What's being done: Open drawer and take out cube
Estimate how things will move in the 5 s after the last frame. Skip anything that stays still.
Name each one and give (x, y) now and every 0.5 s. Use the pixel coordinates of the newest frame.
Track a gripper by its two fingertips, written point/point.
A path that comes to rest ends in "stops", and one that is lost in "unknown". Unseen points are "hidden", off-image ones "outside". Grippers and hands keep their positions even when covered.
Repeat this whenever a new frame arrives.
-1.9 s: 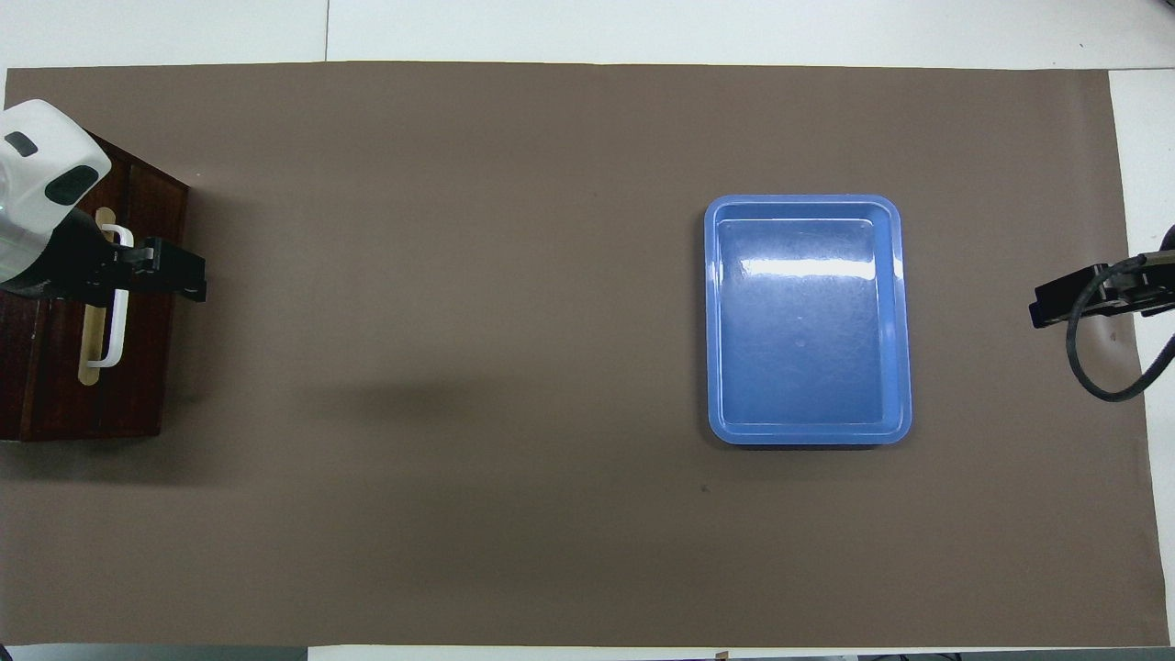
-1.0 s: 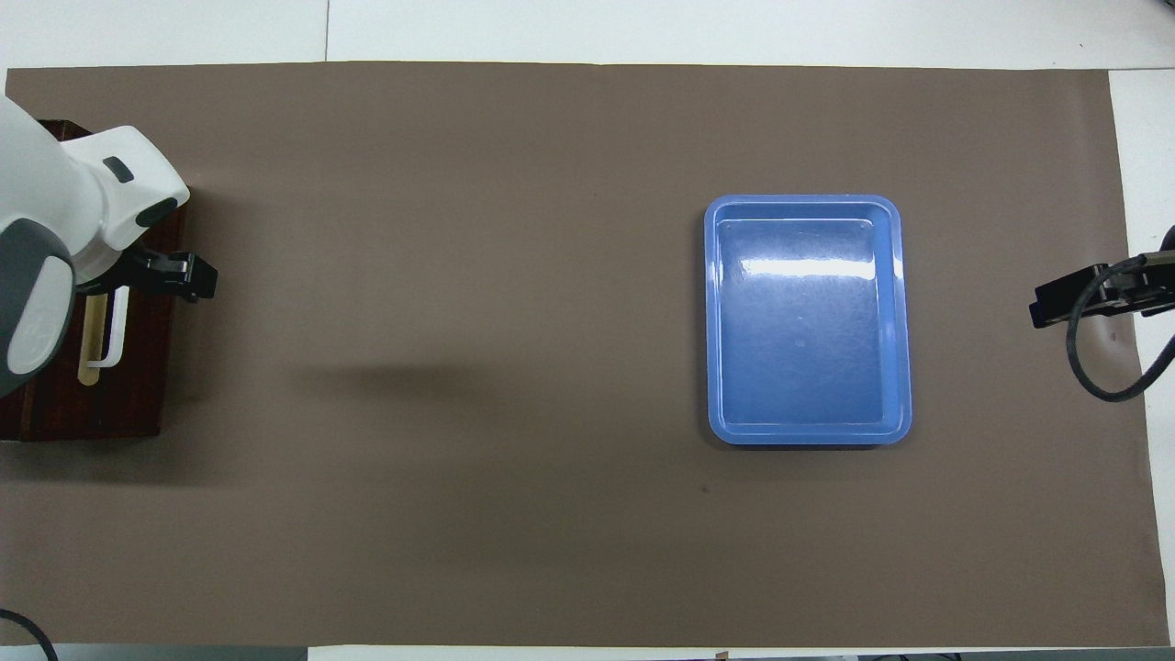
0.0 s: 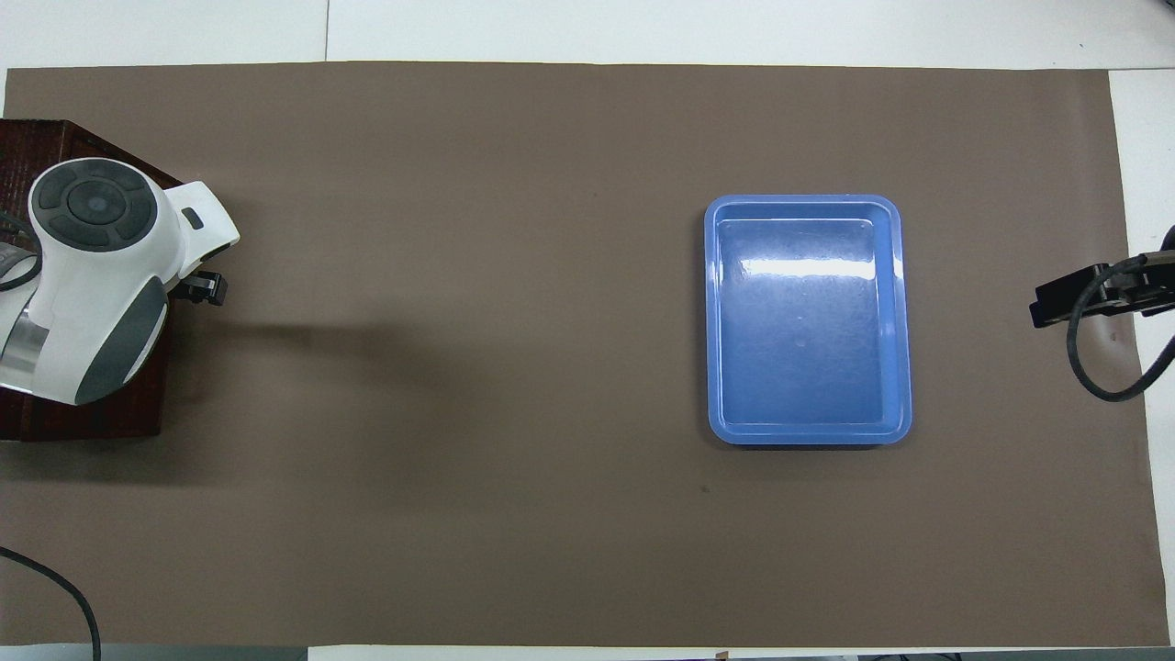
wooden drawer with white handle: (33, 286) (33, 286) (33, 286) (47, 286) (87, 286) (125, 286) (147, 286) stops
robot's left gripper: (197, 293)/(112, 275) (203, 293)/(120, 275) (209, 292)/(128, 274) (221, 291)/(141, 271) (268, 291)/(193, 269) (307, 292)/(234, 268) (334, 291)/(262, 266) (335, 290)/(262, 265) (323, 274)/(243, 250) (240, 214)/(151, 237) (204, 201)/(123, 245)

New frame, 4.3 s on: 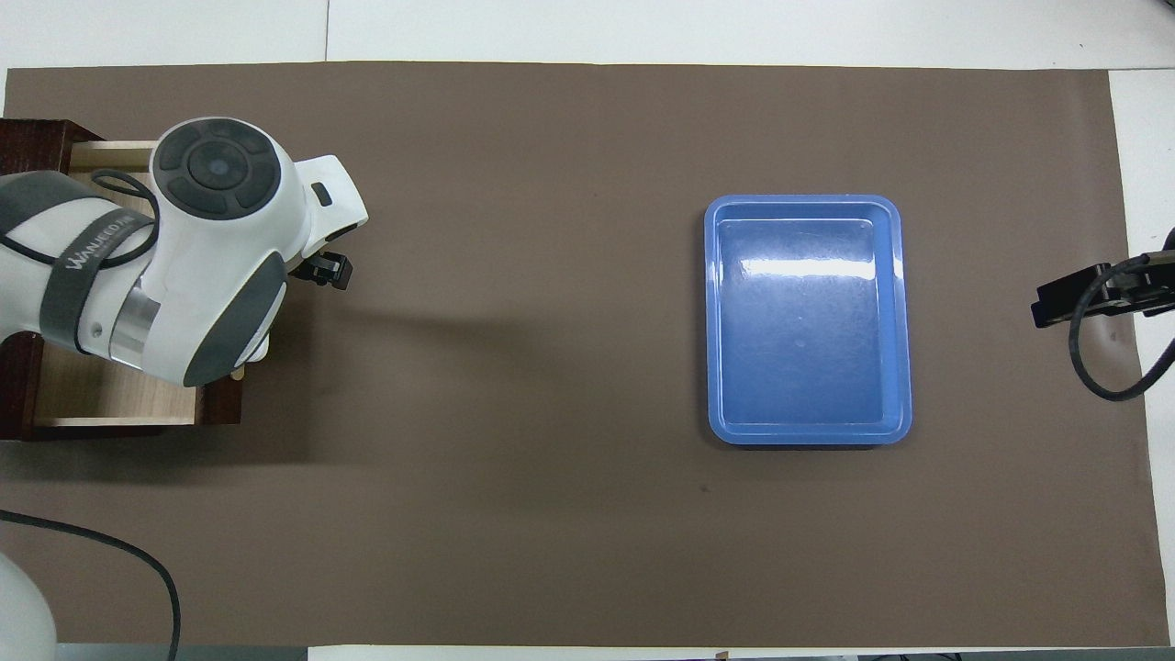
robot's left gripper: (303, 247)/(215, 238) (204, 201)/(123, 245) (204, 201)/(123, 245) (194, 197)/(118, 248) stops

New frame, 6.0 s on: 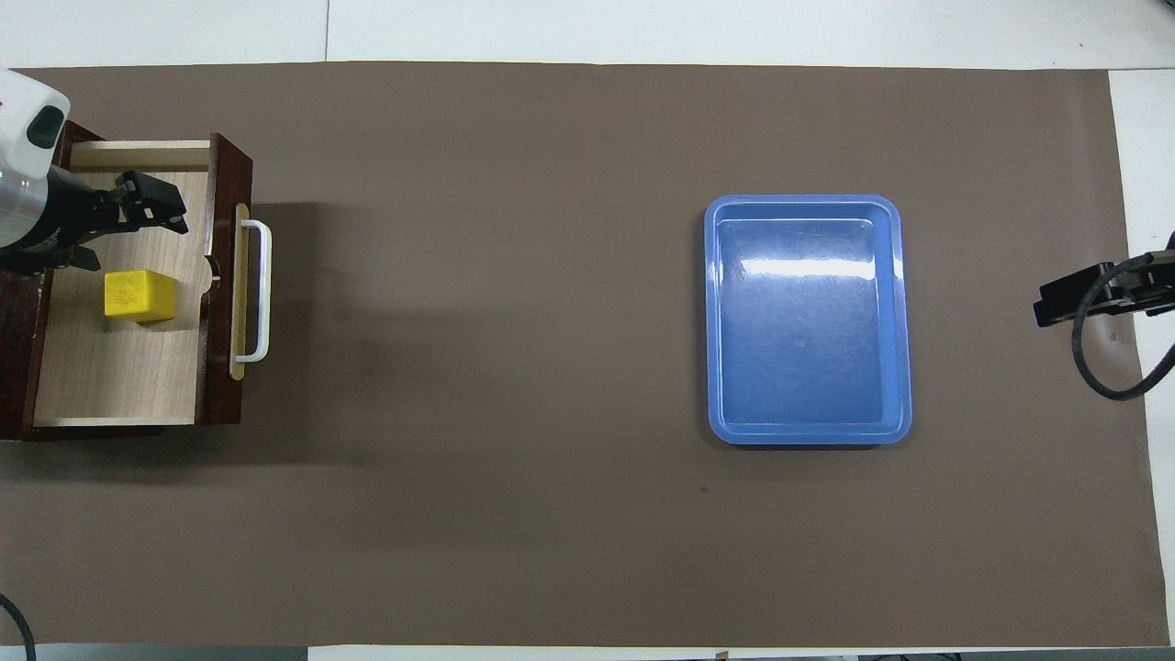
yellow cube: (139, 296) (139, 296) (139, 296) (139, 296) (139, 296) (139, 296) (140, 298) (116, 282) (152, 253) (286, 250) (383, 264)
robot's left gripper: (182, 224)/(101, 259) (176, 226)/(106, 277) (147, 231)/(109, 304) (109, 242)/(91, 318) (113, 250)/(111, 324) (117, 259)/(115, 332) (129, 279)/(126, 321) (115, 267)/(112, 311) (108, 216)/(101, 266) (294, 229)/(288, 276) (374, 244)/(374, 290)
robot's right gripper: (1146, 303)/(1044, 313) (1146, 303)/(1044, 313) (1146, 303)/(1044, 313) (1146, 303)/(1044, 313) (1146, 303)/(1044, 313) (1146, 303)/(1044, 313) (1146, 303)/(1044, 313) (1146, 303)/(1044, 313) (1138, 307)/(1036, 310) (1027, 352)/(944, 304) (869, 343)/(823, 264)

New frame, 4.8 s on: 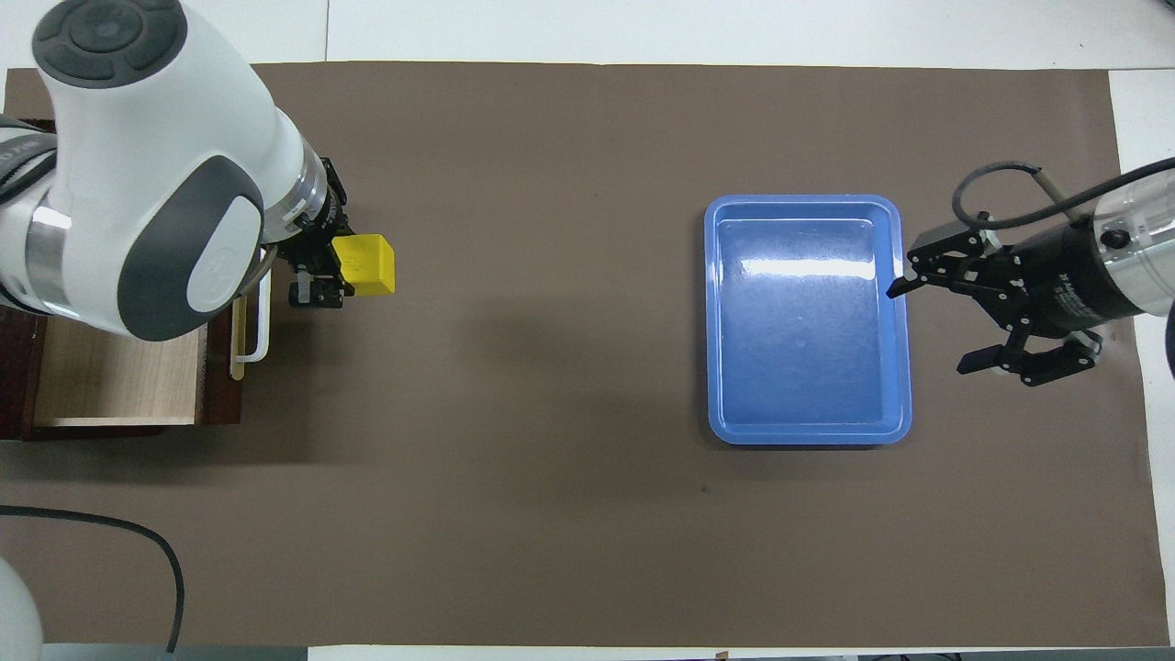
yellow cube: (364, 264) (403, 262) (417, 258) (429, 257) (444, 257) (447, 254) stops
robot's left gripper: (360, 243)/(358, 289) (385, 239)/(386, 285) (397, 236)/(400, 282) (406, 237)/(409, 283) (425, 235)/(429, 282) stops
robot's right gripper: (929, 356)/(871, 282) (760, 318)/(735, 237) (646, 311)/(636, 233) (550, 285)/(546, 211) (475, 308)/(471, 232) (465, 312)/(461, 236) (458, 305)/(454, 228) (458, 305)/(454, 227) (455, 300)/(453, 227) (449, 282)/(449, 236) (449, 280)/(449, 233)

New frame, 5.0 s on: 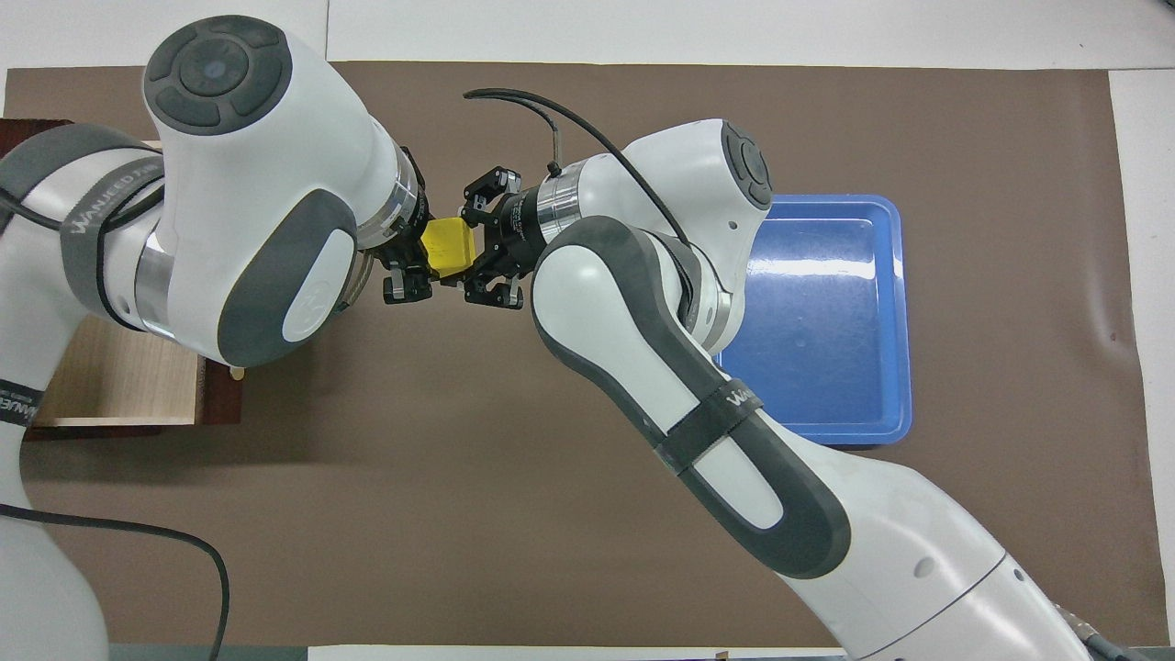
wooden drawer with white handle: (149, 286) (149, 286) (149, 286) (148, 286) (122, 292) (84, 290) (47, 288) (37, 286) stops
yellow cube: (446, 246) (446, 231) (505, 194) (724, 155) (762, 234) (780, 280) (797, 325) stops
robot's left gripper: (427, 226)/(430, 273) (408, 207)/(415, 287) (376, 227)/(378, 302) (275, 238)/(269, 310) (212, 239)/(200, 311) (142, 239)/(131, 312) (116, 244)/(104, 317) (99, 247)/(86, 320) (98, 248)/(85, 321) (99, 232)/(82, 306) (126, 214)/(75, 286)
robot's right gripper: (449, 280)/(449, 233) (453, 267)/(453, 220) (541, 211)/(546, 166) (710, 191)/(711, 148) (757, 273)/(751, 232) (785, 321)/(780, 282) (788, 343)/(782, 305) (801, 345)/(797, 307) (801, 345)/(798, 307) (799, 351)/(795, 306) (801, 359)/(797, 296)

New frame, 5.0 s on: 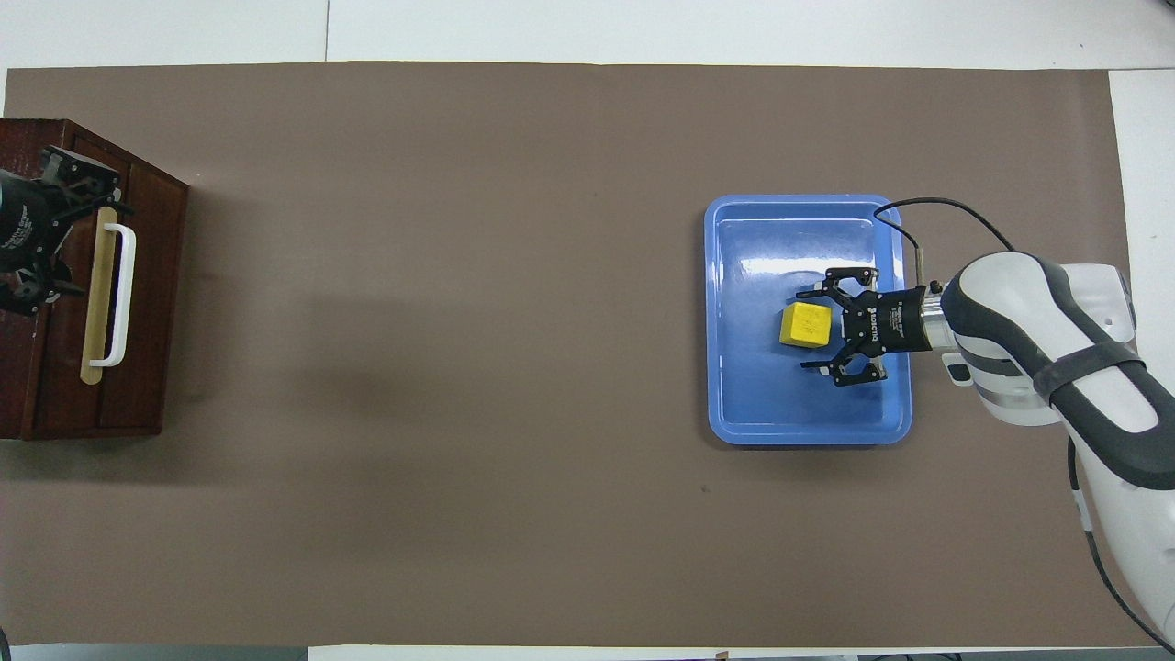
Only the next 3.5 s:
robot's left gripper: (125, 213)/(77, 286) (150, 240)/(67, 284) (182, 246)/(92, 274) (197, 283)/(106, 290) (215, 295)/(125, 294) (214, 298)/(123, 296) (209, 297)/(117, 295) (194, 296)/(101, 295)
robot's right gripper: (802, 360)/(797, 297) (794, 327)/(787, 257) (905, 295)/(861, 218) (1027, 288)/(943, 255) (1106, 272)/(1007, 290) (1109, 295)/(1014, 308) stops

